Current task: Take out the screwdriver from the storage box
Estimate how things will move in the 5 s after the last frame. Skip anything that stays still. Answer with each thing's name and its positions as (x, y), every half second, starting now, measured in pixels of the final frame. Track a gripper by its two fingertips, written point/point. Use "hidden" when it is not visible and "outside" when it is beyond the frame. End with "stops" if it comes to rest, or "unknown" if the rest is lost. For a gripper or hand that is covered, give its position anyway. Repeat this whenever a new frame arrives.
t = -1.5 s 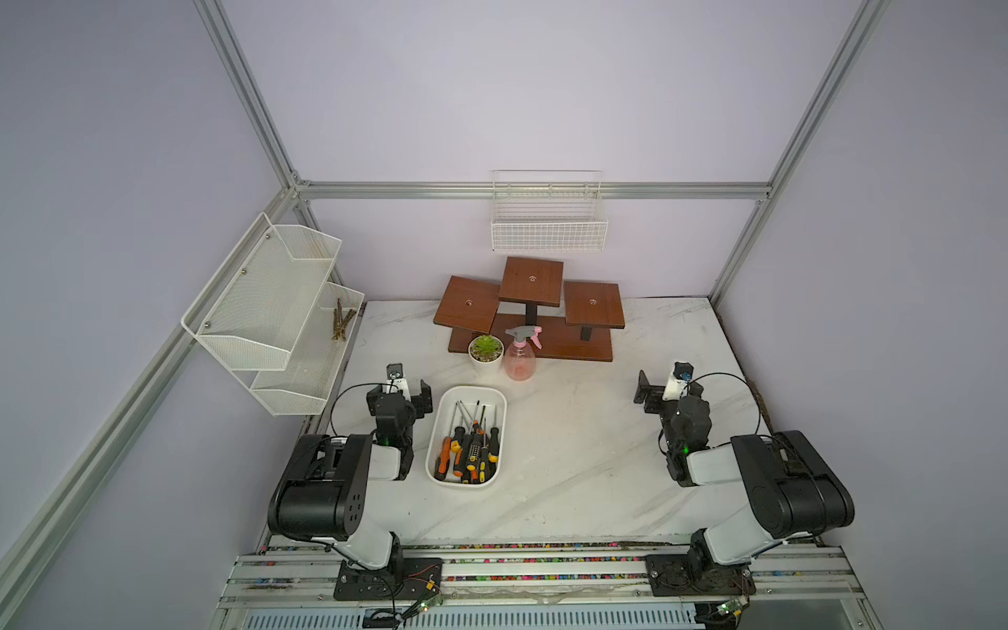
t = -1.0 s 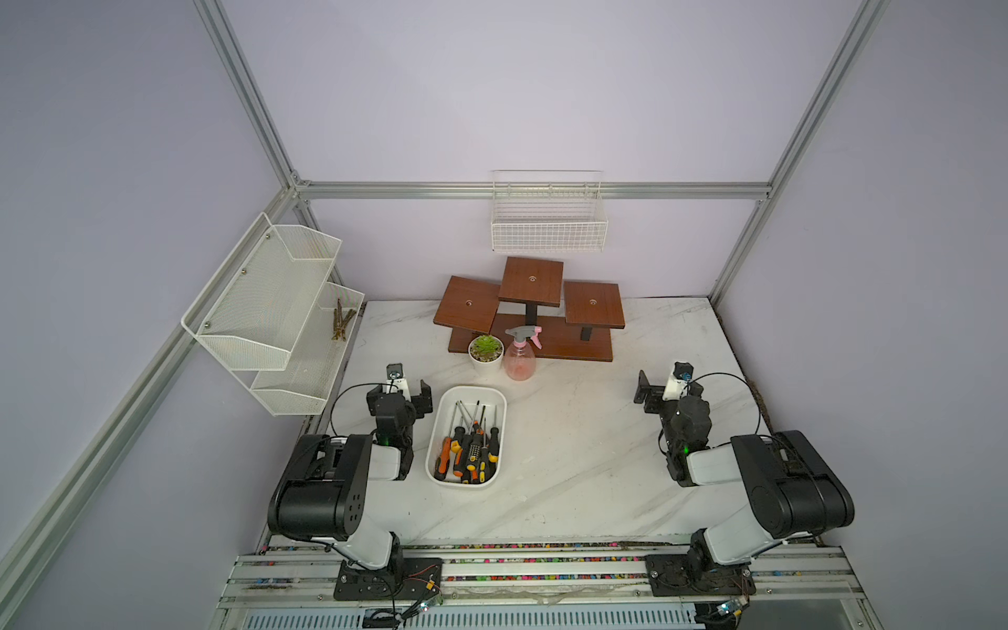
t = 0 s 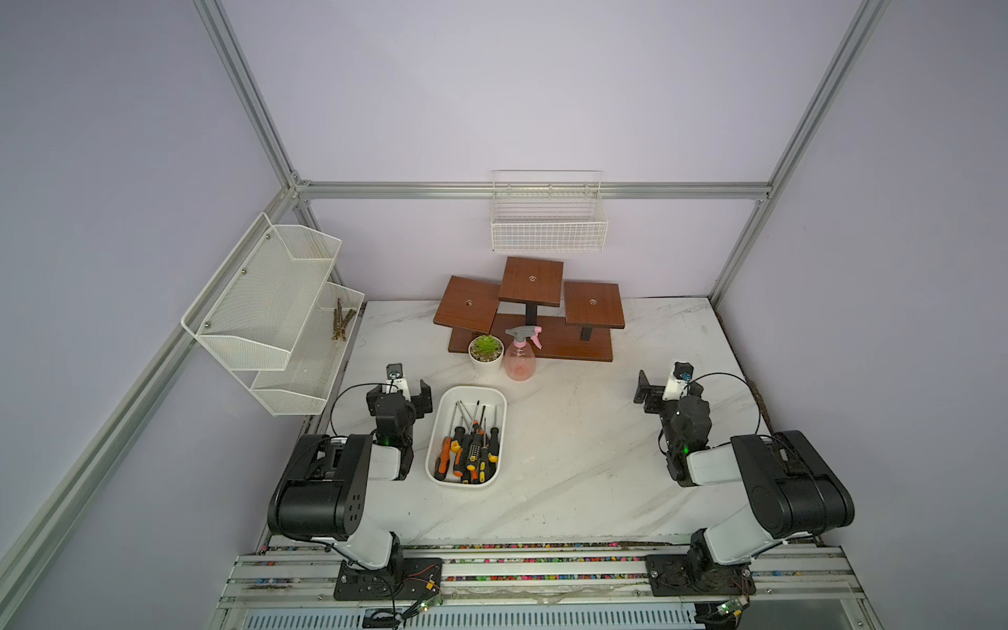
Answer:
white storage box: (468, 436) (468, 436) (468, 436) (468, 436) (479, 429) (515, 436) (534, 428) stops
long black and yellow screwdriver: (482, 447) (482, 447) (482, 447) (482, 447) (493, 438) (524, 444) (541, 436) (543, 433) (544, 430) (544, 425) (552, 424)
short black and yellow screwdriver: (493, 441) (493, 441) (493, 441) (493, 441) (502, 430) (536, 438) (555, 427) stops
black screwdriver with orange cap: (466, 446) (466, 446) (466, 446) (466, 446) (478, 441) (513, 447) (533, 440) stops
orange and black screwdriver: (476, 436) (476, 436) (476, 436) (476, 436) (484, 430) (519, 436) hidden hidden hidden hidden hidden
robot's left gripper: (383, 385)/(421, 382) (355, 363)/(397, 348) (412, 402)/(450, 392) (430, 427)/(453, 421) (447, 426)/(449, 425) (479, 422)/(481, 422) (500, 415)/(502, 415) stops
robot's right gripper: (641, 372)/(679, 374) (657, 337)/(696, 346) (577, 395)/(612, 389) (549, 424)/(583, 413) (550, 423)/(581, 414) (548, 428)/(574, 419) (540, 440)/(563, 432) (543, 454)/(559, 449) (542, 451)/(554, 447) (544, 448)/(553, 445) (544, 442)/(552, 439)

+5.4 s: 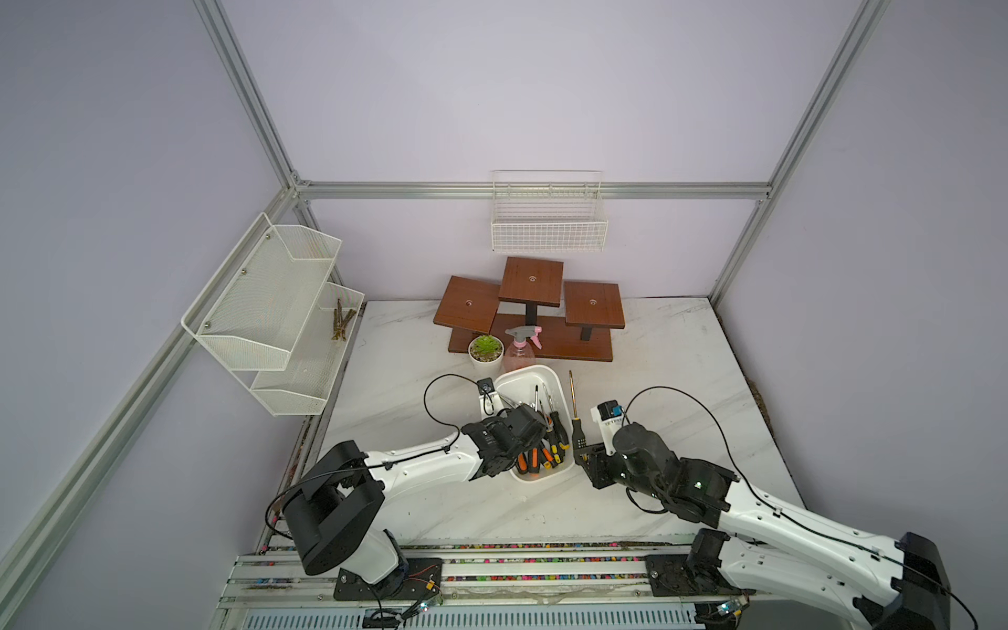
white storage box: (534, 422) (524, 421) (502, 417) (506, 419) (506, 420) (504, 422) stops
long black and yellow screwdriver: (578, 432) (589, 458) (564, 455) (554, 457) stops
short black and yellow screwdriver: (558, 422) (547, 422) (526, 424) (528, 432) (528, 433) (526, 434) (526, 437) (523, 441) stops
black screwdriver with orange cap: (534, 436) (524, 435) (502, 435) (504, 438) (502, 439) stops
orange and black screwdriver: (542, 427) (532, 425) (512, 422) stops
robot's left gripper: (496, 415)/(498, 414) (486, 410)/(488, 410) (467, 405)/(470, 405) (473, 404)/(475, 404) (473, 406)/(475, 406) (472, 408)/(474, 407) (472, 408)/(474, 408) stops
robot's right gripper: (575, 454)/(584, 452) (588, 479)/(597, 478) (563, 475)/(571, 474) (552, 477)/(561, 476) (550, 476)/(561, 476) (546, 473)/(563, 473) (516, 447)/(538, 443) (513, 450)/(533, 444) (514, 453)/(531, 448) (508, 448)/(522, 443) (507, 446)/(522, 441)

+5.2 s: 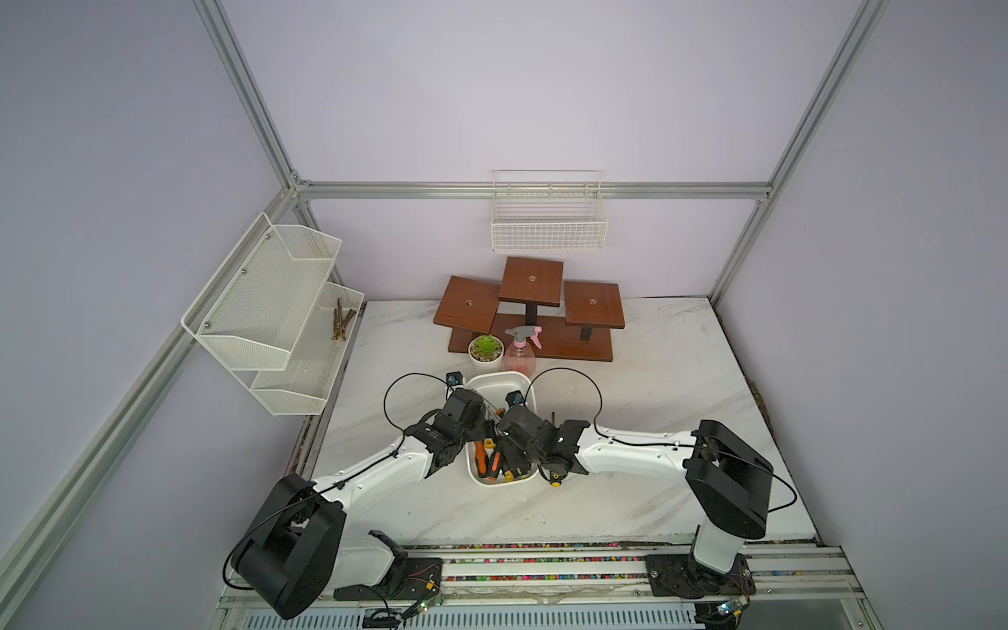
short black and yellow screwdriver: (518, 446) (518, 446) (519, 444) (522, 441) (528, 438) (556, 443) (563, 450) (570, 458) stops
robot's right gripper: (507, 445)/(520, 441) (511, 443)/(517, 441) (512, 444)/(517, 442) (512, 440)/(518, 437) (514, 432)/(520, 430) (551, 438)/(557, 437) (573, 446)/(579, 445) (568, 454)/(574, 453) stops

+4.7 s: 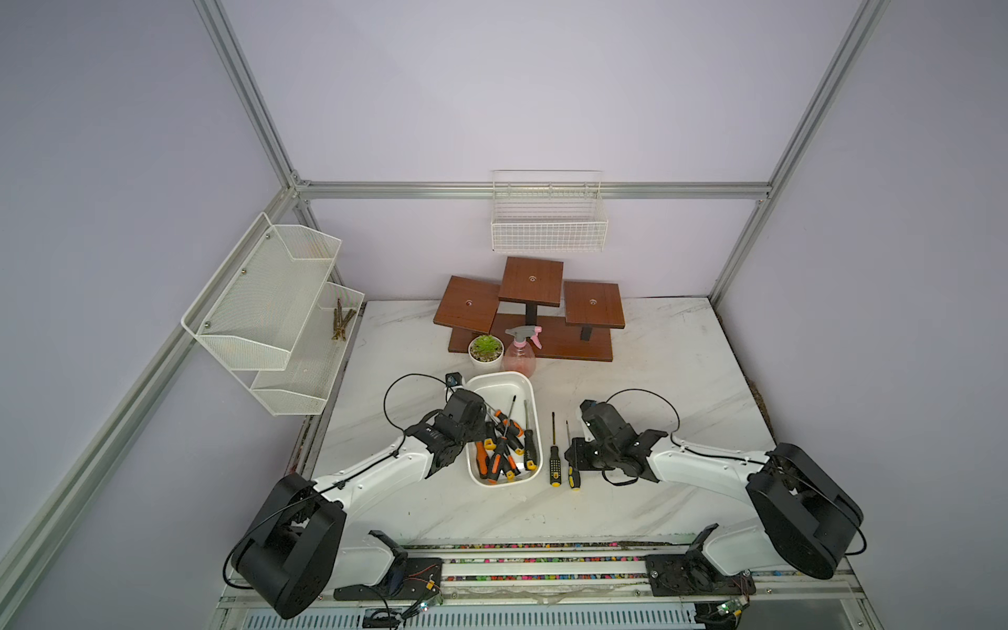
black screwdriver with orange cap: (502, 446) (502, 446) (502, 446) (502, 446) (502, 446) (502, 447) (502, 447) (502, 446) (506, 443) (535, 443) (564, 443)
robot's right gripper: (566, 456)/(572, 456) (564, 455)/(574, 456) (562, 454)/(573, 454) (532, 431)/(543, 429) (512, 449)/(523, 447) (500, 454)/(512, 453) (492, 453)/(506, 453) (491, 454)/(499, 453) (495, 451)/(502, 450) (504, 446)/(510, 444) (553, 443)/(561, 441)

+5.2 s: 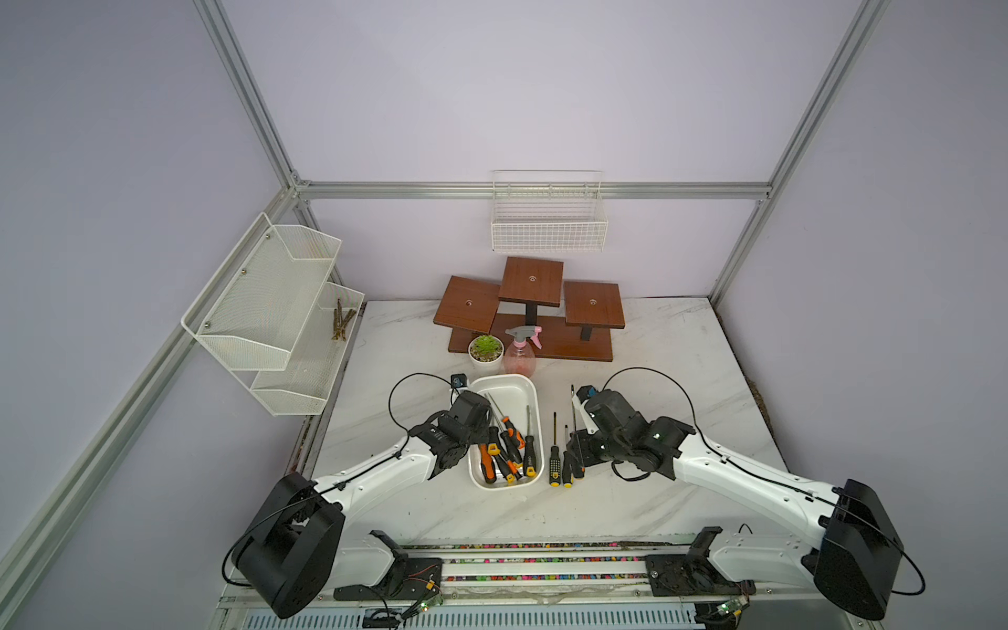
robot's right gripper: (568, 448)/(576, 446) (578, 457)/(586, 456) (577, 458)/(585, 457) (574, 458)/(582, 458) (575, 459)/(582, 460) (574, 460)/(581, 460) (574, 459)/(582, 460) (574, 459)/(583, 461) (571, 459)/(584, 461) (570, 436)/(585, 438) (534, 454)/(547, 451)

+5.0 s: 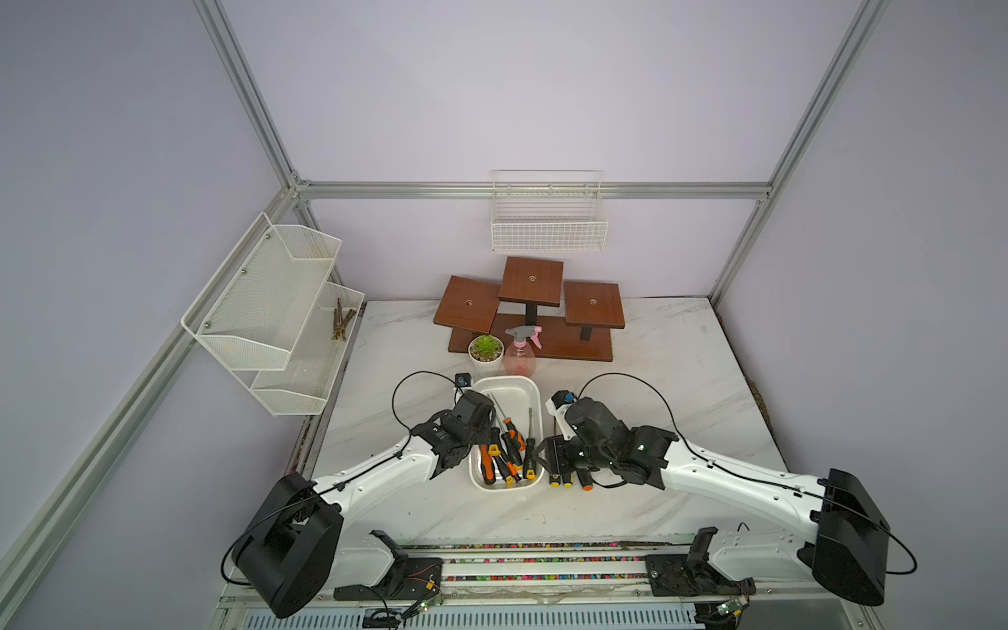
orange and black screwdriver: (513, 430) (513, 430) (513, 430) (513, 430) (513, 430) (511, 429) (512, 426) (520, 425) (546, 430) (575, 441) (599, 454)
robot's right gripper: (533, 456)/(546, 453) (507, 438)/(521, 434) (503, 430)/(517, 425) (505, 427)/(518, 422) (505, 427)/(516, 422) (506, 423)/(513, 420) (504, 421)/(511, 419) (507, 419)/(514, 417) (530, 421)/(537, 419) (578, 437)/(585, 435) (592, 448)/(599, 447)

